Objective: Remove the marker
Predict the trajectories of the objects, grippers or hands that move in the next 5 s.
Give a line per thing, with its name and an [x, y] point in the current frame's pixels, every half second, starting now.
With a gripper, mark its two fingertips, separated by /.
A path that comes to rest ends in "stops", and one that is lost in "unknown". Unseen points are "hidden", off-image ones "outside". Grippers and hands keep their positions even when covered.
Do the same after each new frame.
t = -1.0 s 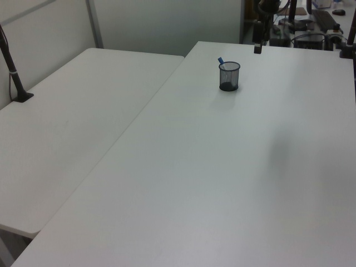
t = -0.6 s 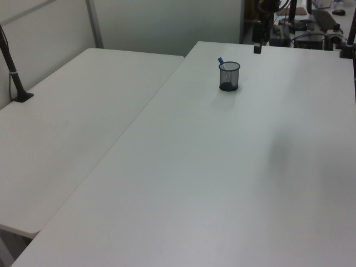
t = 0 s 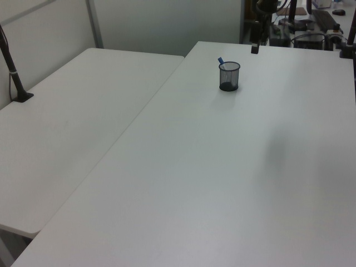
white marker with blue cap: [226, 73] [226, 73] [226, 73] [226, 73] [226, 73] [226, 73] [226, 72] [226, 61] [228, 48] [229, 66] [229, 97]
gripper: [263, 42]/[255, 53] [253, 39]/[243, 49] [239, 48]/[227, 57] [231, 51]/[219, 58] [223, 57]/[215, 62] [222, 59]/[218, 62] [221, 59]/[219, 61] [220, 49]/[218, 50] [222, 32]/[219, 33] [219, 51]/[217, 52] [216, 85]/[215, 87]

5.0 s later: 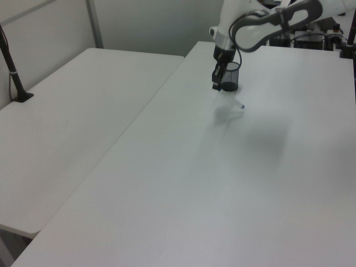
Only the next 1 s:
white marker with blue cap: [229, 97] [224, 107] [224, 106]
gripper: [216, 85]/[215, 87] [212, 92]/[209, 97] [212, 81]/[206, 93]

